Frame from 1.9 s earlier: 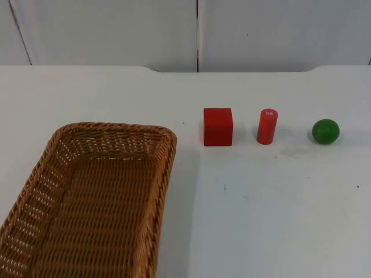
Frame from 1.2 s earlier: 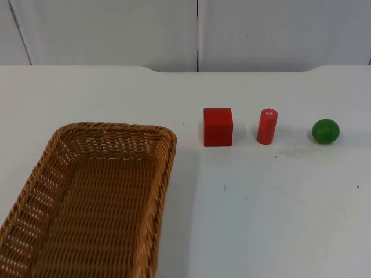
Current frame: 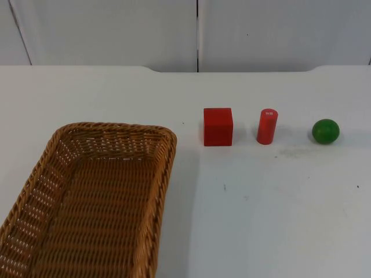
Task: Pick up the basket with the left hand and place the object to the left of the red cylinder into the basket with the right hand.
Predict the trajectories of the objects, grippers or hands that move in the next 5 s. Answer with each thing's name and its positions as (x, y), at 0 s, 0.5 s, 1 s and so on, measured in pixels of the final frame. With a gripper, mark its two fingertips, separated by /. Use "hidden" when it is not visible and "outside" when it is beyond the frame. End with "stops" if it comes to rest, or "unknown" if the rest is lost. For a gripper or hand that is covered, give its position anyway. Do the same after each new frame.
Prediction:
robot's left gripper: outside outside outside outside outside outside outside outside outside/(14, 62) outside/(55, 97) (12, 155)/(69, 145)

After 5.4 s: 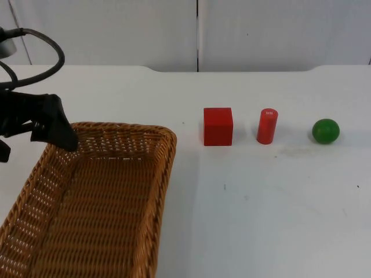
brown wicker basket: (88, 207) (88, 207) (88, 207) (88, 207) (88, 207) (88, 207) (88, 207) (86, 207) (88, 208) (90, 205) (92, 191)
robot's left gripper: (13, 157)/(69, 147) (16, 158)/(72, 149) (27, 161)/(82, 154) (2, 176)/(60, 168) (8, 207)/(64, 201) (9, 215)/(64, 210) (11, 232)/(66, 227) (20, 226)/(54, 223) (42, 226)/(49, 225) (44, 226)/(51, 224) (42, 200)/(49, 198)

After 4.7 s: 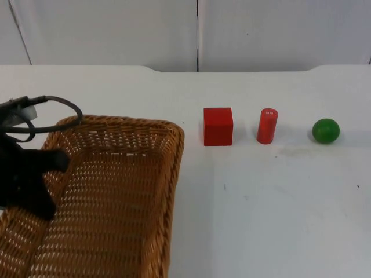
brown wicker basket: (90, 203) (93, 182) (94, 182) (94, 183) (93, 183) (93, 182) (93, 179) (93, 178) stops
robot's left gripper: (44, 220)/(51, 219) (41, 190)/(48, 188) (40, 191)/(47, 188) (39, 195)/(46, 192) (38, 191)/(46, 189) (38, 191)/(45, 189) (38, 189)/(45, 186) stops
robot's right gripper: outside outside outside outside outside outside outside (314, 37)/(342, 10) (265, 90)/(276, 55) (244, 107)/(251, 73) (224, 131)/(230, 100)

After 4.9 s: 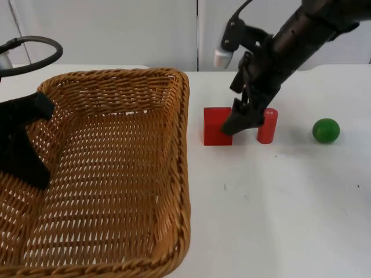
brown wicker basket: (94, 176) (95, 176) (95, 175) (95, 176) (95, 176) (95, 176) (93, 179) (89, 184) stops
red cube: (218, 127) (218, 127) (218, 127) (218, 127) (218, 121) (220, 89) (232, 32) (244, 2) (218, 13) (164, 27) (116, 49)
robot's left gripper: (38, 188)/(45, 185) (38, 188)/(45, 185) (38, 188)/(45, 185) (38, 189)/(45, 186) (37, 189)/(45, 186) (37, 189)/(45, 186) (37, 189)/(45, 186) (28, 193)/(36, 191) stops
robot's right gripper: (226, 127)/(232, 96) (217, 140)/(223, 109) (215, 139)/(220, 108) (216, 150)/(221, 120) (215, 139)/(219, 118) (215, 121)/(218, 105) (235, 37)/(240, 19) outside (238, 5)/outside (158, 43)/(160, 20) (122, 63)/(132, 40)

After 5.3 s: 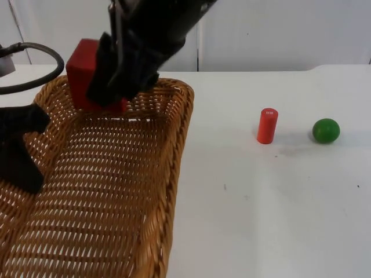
brown wicker basket: (89, 185) (89, 185) (89, 185) (90, 184) (90, 184) (90, 183) (90, 183) (91, 183) (93, 182) (95, 182) (104, 178)
red cube: (98, 76) (110, 101) (122, 115) (125, 121) (126, 124) (126, 127) (126, 127) (127, 128) (128, 131) (130, 134) (137, 134)
robot's left gripper: (30, 191)/(37, 189) (30, 191)/(37, 189) (30, 191)/(37, 189) (31, 191)/(38, 189) (34, 190)/(41, 188) (34, 187)/(41, 185) (34, 187)/(41, 185) (34, 187)/(42, 185) (34, 185)/(41, 183) (43, 189)/(50, 188) (65, 180)/(71, 179)
robot's right gripper: (96, 92)/(109, 65) (110, 123)/(123, 97) (118, 136)/(133, 110) (117, 147)/(134, 123) (104, 136)/(139, 92) (105, 58)/(149, 13) outside outside outside outside outside

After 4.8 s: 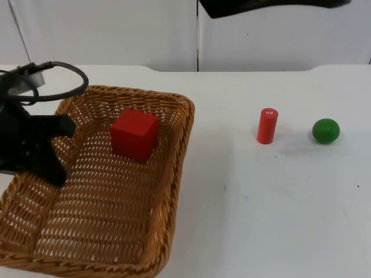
brown wicker basket: (101, 181) (108, 173) stops
robot's left gripper: (56, 185)/(63, 183) (73, 177)/(79, 176) (73, 181)/(78, 179) (64, 181)/(90, 174) (51, 171)/(95, 161) (34, 152)/(82, 142) (8, 129)/(61, 119) outside/(16, 99) outside outside outside
robot's right gripper: outside outside outside outside outside outside outside outside outside (305, 76)/(344, 25) outside

